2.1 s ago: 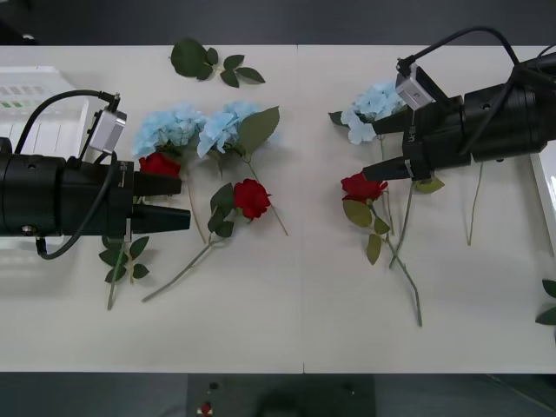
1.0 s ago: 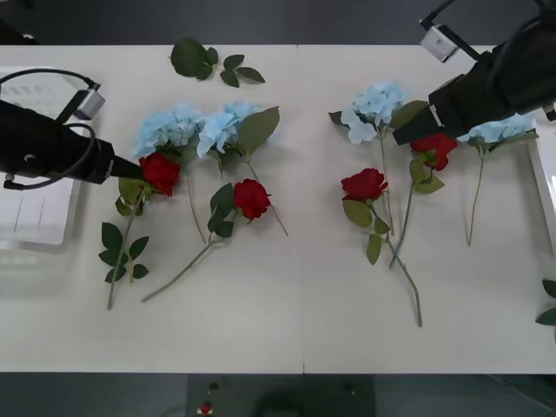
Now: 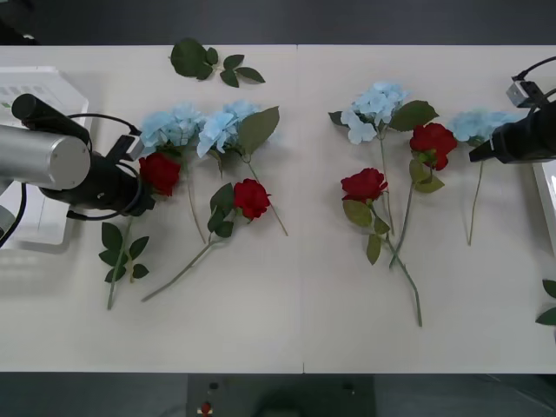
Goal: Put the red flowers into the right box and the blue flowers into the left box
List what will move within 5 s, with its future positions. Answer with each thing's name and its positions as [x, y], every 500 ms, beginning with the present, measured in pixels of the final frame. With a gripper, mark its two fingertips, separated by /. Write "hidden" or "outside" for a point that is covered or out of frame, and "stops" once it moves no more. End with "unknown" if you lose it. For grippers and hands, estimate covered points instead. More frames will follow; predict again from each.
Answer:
red rose: [143, 210] [142, 209] [152, 166] [170, 96] [271, 90] [331, 87] [330, 86] stops
blue hydrangea: [488, 155] [487, 155] [483, 157] [478, 159] [510, 138] [513, 143] [490, 173] [492, 180] stops
red rose: [424, 175] [424, 175] [423, 176] [420, 178] [417, 180] stops
robot's left gripper: [152, 204]/[132, 199] [141, 197]/[141, 197] [116, 162]/[116, 162] [169, 94]/[169, 94] [302, 79]/[302, 79] [327, 73]/[327, 73] stops
robot's right gripper: [474, 156]/[514, 155] [457, 170]/[497, 168] [461, 174]/[491, 173] [472, 177]/[472, 177] [527, 137]/[527, 137] [513, 171]/[513, 171] [490, 191]/[491, 191] [491, 184]/[518, 184] [500, 178]/[520, 167] [460, 183]/[465, 171] [401, 183]/[397, 168]

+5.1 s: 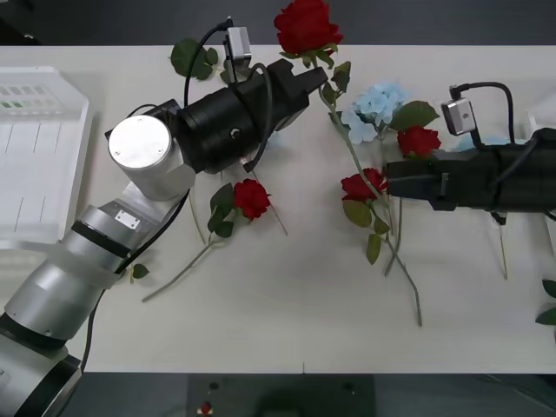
red rose: [327, 85] [327, 85] [327, 85] [327, 84] [363, 83] [473, 72] [553, 59] hidden hidden hidden hidden
blue hydrangea: [176, 151] [176, 151] [176, 151] [176, 151] [176, 151] [176, 151] [176, 151] [176, 151] [176, 152] [142, 100] [93, 78]
robot's left gripper: [324, 72]/[324, 72] [324, 72]/[323, 72] [323, 71]/[323, 72] [324, 68]/[319, 74] [255, 106]/[240, 124] [149, 189]/[121, 187] [184, 167]/[146, 169] [202, 170]/[162, 172] [192, 178]/[178, 178] [177, 157]/[177, 157] [1, 52]/[0, 52]
robot's right gripper: [387, 183]/[383, 170] [339, 147]/[344, 136] [327, 146]/[331, 140] [320, 143]/[320, 143] [335, 137]/[336, 137] [485, 144]/[486, 144] outside outside outside outside [529, 181]/outside

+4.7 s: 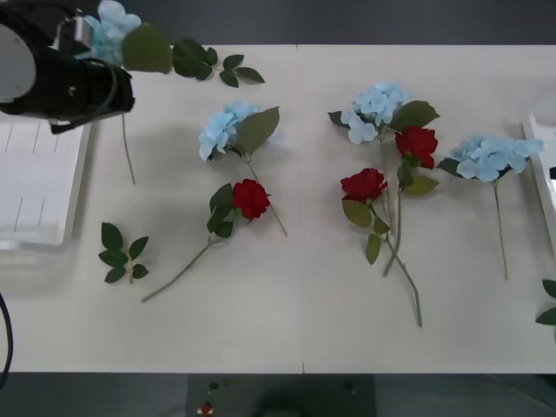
blue hydrangea: [492, 180] [491, 181] [490, 181] [488, 180] [484, 177] [480, 163] [476, 102] [415, 56] [337, 50] [302, 56] [297, 56]
blue hydrangea: [120, 65] [75, 87] [30, 109] [5, 125] [9, 134] [13, 141] stops
robot's left gripper: [132, 106]/[132, 106] outside outside outside outside outside [18, 158]/outside [72, 106]/[41, 113] [170, 169]/[157, 164] [281, 185]/[258, 166] [301, 149]/[281, 139]
robot's right gripper: outside [521, 197]/outside [491, 212]/[536, 205] [465, 209]/[507, 202] [482, 202]/[489, 201] [486, 187]/[487, 187] [469, 134]/[469, 134] [390, 92]/[390, 91] [304, 71]/[304, 71] [278, 83]/[279, 83] [277, 85]/[277, 85]

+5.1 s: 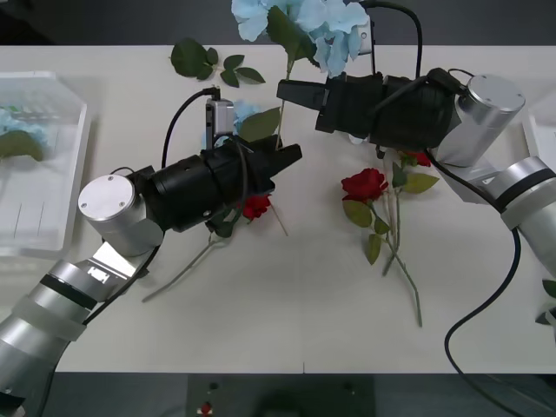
blue hydrangea: [297, 56] [300, 59] [266, 50] [148, 48] [39, 65] [3, 84] [5, 104] [17, 123] [51, 151] [76, 169] [76, 169]
robot's left gripper: [298, 148]/[284, 140] [290, 144]/[290, 144] [264, 142]/[264, 142] [138, 133]/[138, 133] outside outside outside outside [22, 196]/outside [4, 141]/outside [115, 98]/[96, 102]
robot's right gripper: [277, 85]/[277, 85] [277, 85]/[277, 85] [286, 86]/[294, 79] [338, 104]/[353, 93] [411, 145]/[440, 154] [441, 158]/[483, 168] [410, 175]/[454, 179] [388, 180]/[431, 188] [385, 175]/[425, 183] [400, 175]/[411, 178] [407, 174]/[407, 175]

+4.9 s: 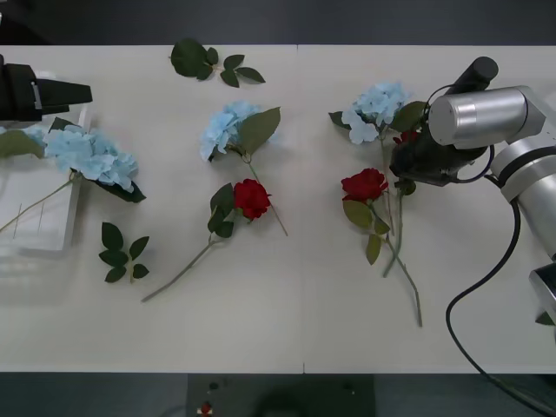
red rose: [407, 182] [410, 177] [453, 155] [449, 158] [445, 162] [441, 165] [442, 165] [442, 165] [461, 146] hidden hidden
blue hydrangea: [242, 148] [242, 148] [242, 148] [241, 146] [240, 144] [239, 142] [232, 137] [217, 139] [213, 149] stops
robot's left gripper: [89, 94]/[71, 103] [200, 146]/[170, 137] [233, 181]/[202, 166] [259, 156]/[227, 152] [253, 155]/[222, 154] [241, 154]/[240, 153] [243, 124]/[243, 124] [183, 84]/[183, 84] [139, 88]/[138, 89] [171, 102]/[161, 135] [213, 112]/[192, 159]
robot's right gripper: [407, 176]/[407, 176] [411, 168]/[411, 168] [470, 143]/[475, 143] [453, 162]/[494, 157] [430, 155]/[468, 157] [428, 171]/[467, 169] [419, 177]/[451, 175] [438, 174]/[439, 174] [447, 161]/[447, 161] outside outside

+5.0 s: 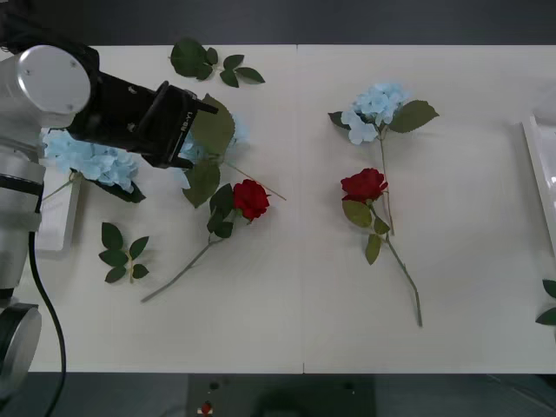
blue hydrangea: [214, 150] [214, 150] [211, 152] [198, 129] [150, 88] [91, 48] hidden hidden [3, 156] [11, 163] [12, 167]
robot's left gripper: [213, 112]/[192, 159] [236, 146]/[208, 183] [229, 159]/[213, 183] [225, 165]/[225, 165] [169, 99]/[169, 100] [54, 35]/[53, 35] outside outside outside outside [29, 131]/outside
robot's right gripper: outside outside outside [515, 93]/outside [452, 128]/[490, 115] [416, 194]/[455, 173] [395, 235]/[433, 208] [385, 258]/[422, 231] [376, 260]/[412, 236] [377, 260]/[410, 239] [386, 253]/[393, 248]

